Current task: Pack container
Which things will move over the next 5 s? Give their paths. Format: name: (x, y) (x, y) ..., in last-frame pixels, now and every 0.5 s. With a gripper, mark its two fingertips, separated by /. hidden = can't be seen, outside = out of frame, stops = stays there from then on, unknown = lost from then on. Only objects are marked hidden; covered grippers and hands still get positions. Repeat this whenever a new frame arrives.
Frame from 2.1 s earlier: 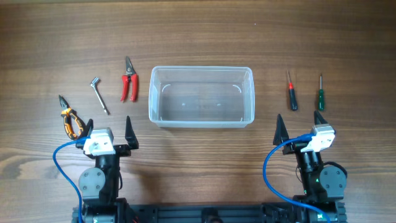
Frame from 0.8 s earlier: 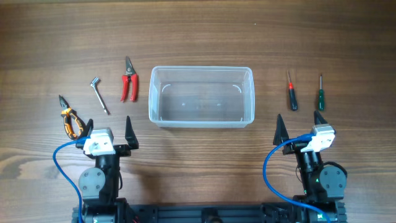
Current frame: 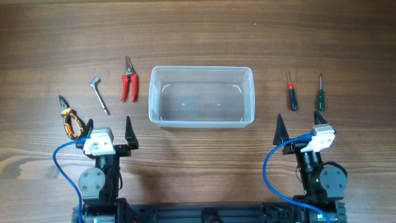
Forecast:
robot's left gripper: (92, 120)/(127, 117) (92, 120)/(127, 117) (92, 119)/(126, 117) (83, 102)/(121, 101) (97, 58)/(130, 57) (100, 70)/(130, 69) (111, 80)/(126, 80) (111, 75)/(124, 75) (108, 79)/(127, 79) (113, 85)/(129, 85) (119, 83)/(130, 83)

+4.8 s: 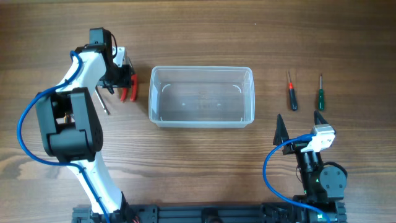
red-handled snips: (129, 80) (129, 80) (129, 80) (129, 79) (128, 79) (127, 78) (117, 59) (139, 63) (183, 82) (191, 88) (194, 92)
robot's left gripper: (117, 83)/(130, 83) (119, 84)/(130, 84) (119, 86)/(130, 86) (122, 86)/(128, 86) (125, 86)/(125, 86) (124, 85)/(125, 85) (114, 62)/(114, 62) (134, 69)/(134, 69) (181, 86)/(182, 86) (191, 94)/(191, 94) (192, 97)/(193, 98)

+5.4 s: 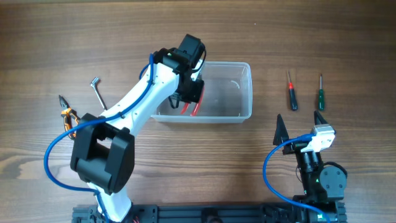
robot's left gripper: (190, 97)/(191, 97) (188, 99)/(189, 99) (186, 98)/(193, 99) (182, 70)/(190, 72) (84, 78)/(92, 72) (84, 103)/(91, 96) (93, 105)/(99, 99) (96, 107)/(104, 100) (96, 96)/(104, 88) (101, 96)/(108, 89) (101, 99)/(108, 93)

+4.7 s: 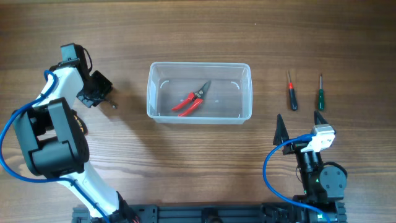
silver socket wrench: (102, 94) (102, 93) (100, 89) (97, 69) (121, 41) (186, 58) (196, 76) (199, 92) (194, 100) stops
robot's left gripper: (103, 99)/(109, 92) (101, 99)/(107, 93) (103, 95)/(104, 95) (89, 65)/(90, 65) (135, 42)/(136, 42) (196, 60)/(196, 60) (196, 77)/(196, 77) (201, 91)/(201, 92) (203, 89)/(204, 93) (198, 83)/(208, 100) (143, 46)/(165, 49)

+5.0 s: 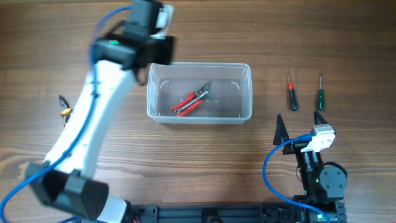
orange and black pliers: (72, 118) (72, 118) (72, 118) (72, 118) (72, 118) (72, 117) (70, 116) (67, 116) (72, 96) (90, 46) (178, 55)
robot's left gripper: (143, 46)/(165, 49) (84, 103)/(104, 91) (74, 131)/(88, 116) (70, 122)/(82, 109) (79, 123)/(90, 113) (80, 121)/(87, 114) (74, 124)/(78, 120) (75, 122)/(76, 121) (62, 102)/(62, 102) (91, 47)/(91, 47) (193, 61)/(194, 61)

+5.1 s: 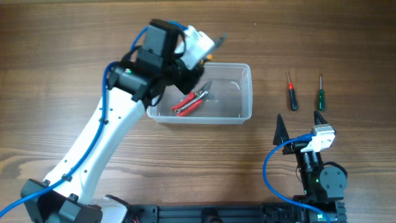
orange and black pliers: (199, 60) (207, 86) (205, 93) stops
robot's left gripper: (201, 67)/(201, 68) (204, 91)/(204, 92) (196, 94)/(203, 104) (195, 87)/(203, 101) (133, 36)/(161, 46) (67, 49)/(103, 39) stops
robot's right gripper: (280, 115)/(314, 111) (280, 115)/(314, 111) (280, 115)/(314, 111) (280, 115)/(314, 111) (280, 115)/(314, 111) (280, 115)/(314, 111) (281, 114)/(315, 110) (292, 92)/(327, 91) (280, 61)/(314, 62) (281, 84)/(313, 81) (284, 93)/(313, 92)

